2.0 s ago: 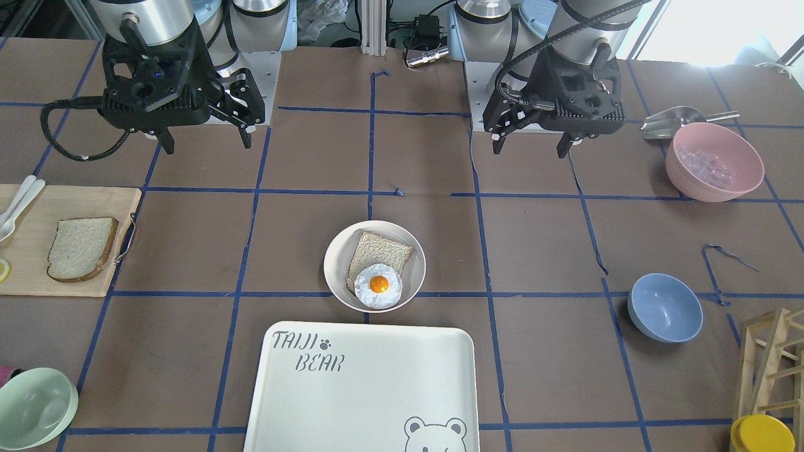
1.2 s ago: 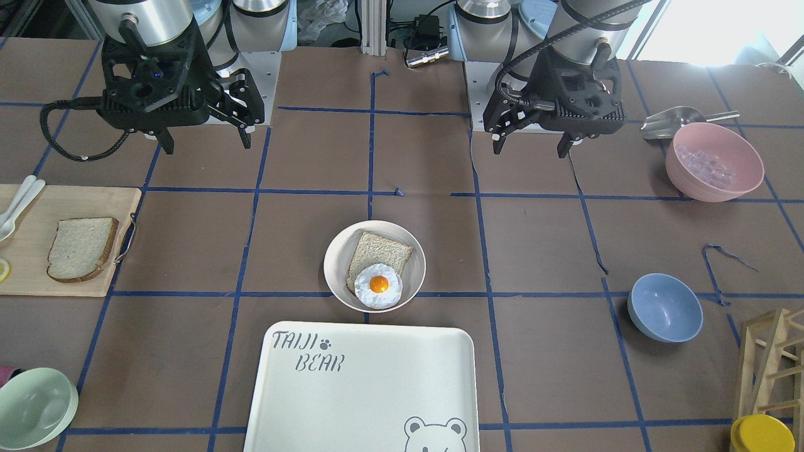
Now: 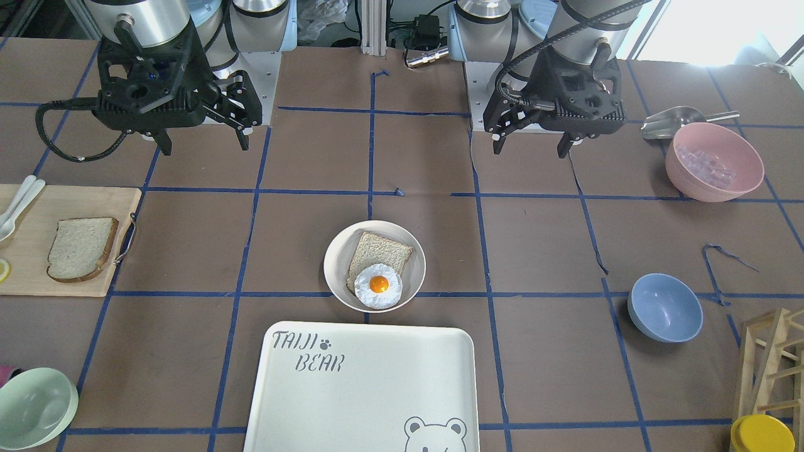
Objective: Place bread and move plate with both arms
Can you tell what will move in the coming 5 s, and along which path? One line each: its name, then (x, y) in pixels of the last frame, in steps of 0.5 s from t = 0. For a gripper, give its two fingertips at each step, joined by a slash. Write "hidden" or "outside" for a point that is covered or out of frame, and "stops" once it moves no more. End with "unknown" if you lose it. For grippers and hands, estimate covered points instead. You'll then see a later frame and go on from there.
bread slice with brown crust: (82, 249) (82, 249) (82, 249) (82, 249) (82, 249) (82, 249) (85, 248) (89, 248) (91, 247) (88, 244) (111, 241)
robot's right gripper: (243, 145)/(173, 150) (242, 147)/(172, 151) (220, 154)/(149, 157) (109, 183)/(47, 185) (49, 211)/outside (54, 229)/(13, 241) (79, 242)/(43, 252) (82, 244)/(53, 252) (70, 245)/(65, 246) (64, 239)/(62, 240) (57, 227)/(55, 228)

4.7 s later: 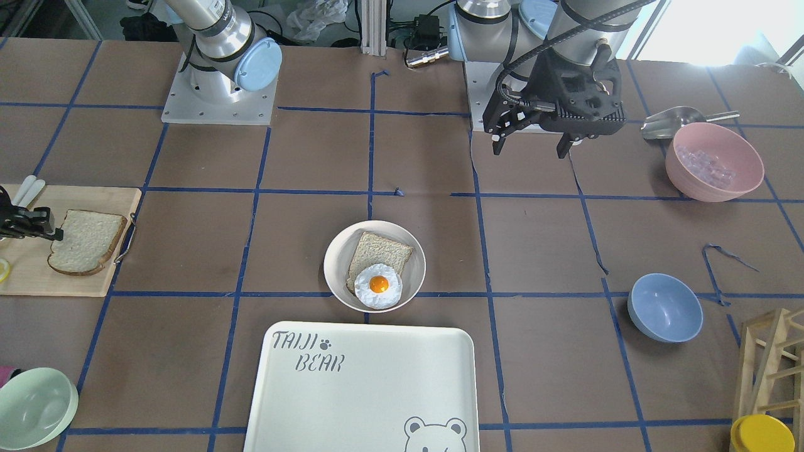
bread slice with brown crust: (87, 242) (125, 241) (164, 239) (206, 238) (291, 248) (376, 258) (396, 261) (393, 260) (390, 259) (387, 263) (384, 267)
robot's left gripper: (556, 154)/(497, 152) (556, 154)/(497, 152) (556, 154)/(497, 152) (556, 154)/(497, 152) (556, 154)/(497, 152) (556, 154)/(497, 152) (556, 154)/(497, 152) (556, 154)/(497, 152) (556, 157)/(498, 154) (540, 174)/(485, 173) (501, 204)/(454, 209)
robot's right gripper: (62, 235)/(59, 236) (55, 225)/(54, 225) (62, 214)/(61, 214) (182, 226)/(181, 226) (358, 234)/(357, 234) (380, 242)/(379, 242) (362, 249)/(361, 249) (359, 248)/(358, 248) (368, 245)/(367, 245) (365, 246)/(364, 246) (367, 255)/(338, 260)

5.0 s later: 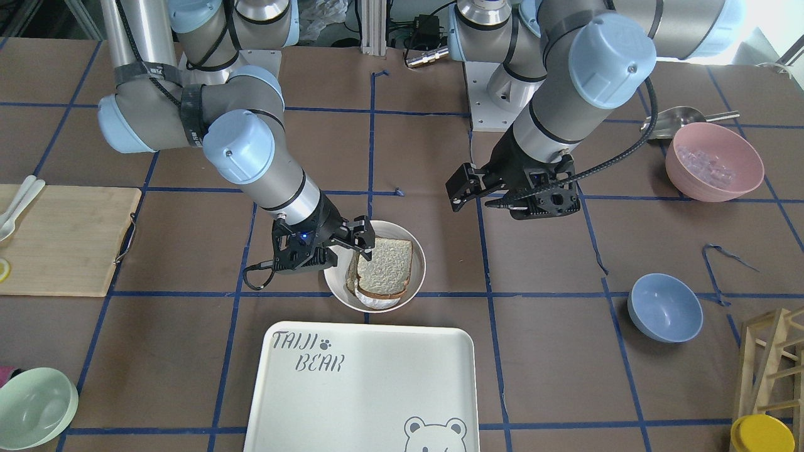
bread slice with brown crust: (384, 267) (384, 267) (384, 267) (384, 268) (382, 274) (379, 280) (378, 291) (378, 320) (376, 359) (376, 390) (376, 390)
round white plate: (374, 265) (374, 265) (374, 265) (374, 265) (374, 270) (373, 274) (372, 286) (370, 317) (369, 356) (368, 387) (367, 388)
square bread slice: (378, 261) (378, 261) (378, 261) (378, 262) (377, 269) (375, 276) (372, 289) (370, 319) (369, 357) (368, 388) (367, 389)
fried egg: (378, 286) (378, 286) (378, 286) (378, 287) (378, 292) (378, 297) (378, 309) (377, 342) (378, 382) (378, 415) (378, 416)
robot's left gripper: (503, 203)/(456, 207) (471, 238)/(431, 246) (452, 255)/(414, 262) (439, 264)/(415, 267) (428, 266)/(417, 267) (423, 266)/(421, 266) (422, 267)/(420, 267) (426, 313)/(424, 313) (424, 360)/(422, 361) (427, 365)/(420, 366) (456, 326)/(414, 332)
robot's right gripper: (367, 255)/(340, 259) (319, 248)/(263, 258) (224, 166)/(156, 179) (203, 148)/(132, 155) (203, 150)/(134, 150) (207, 149)/(138, 149) (211, 149)/(142, 150) (211, 149)/(143, 151) stops

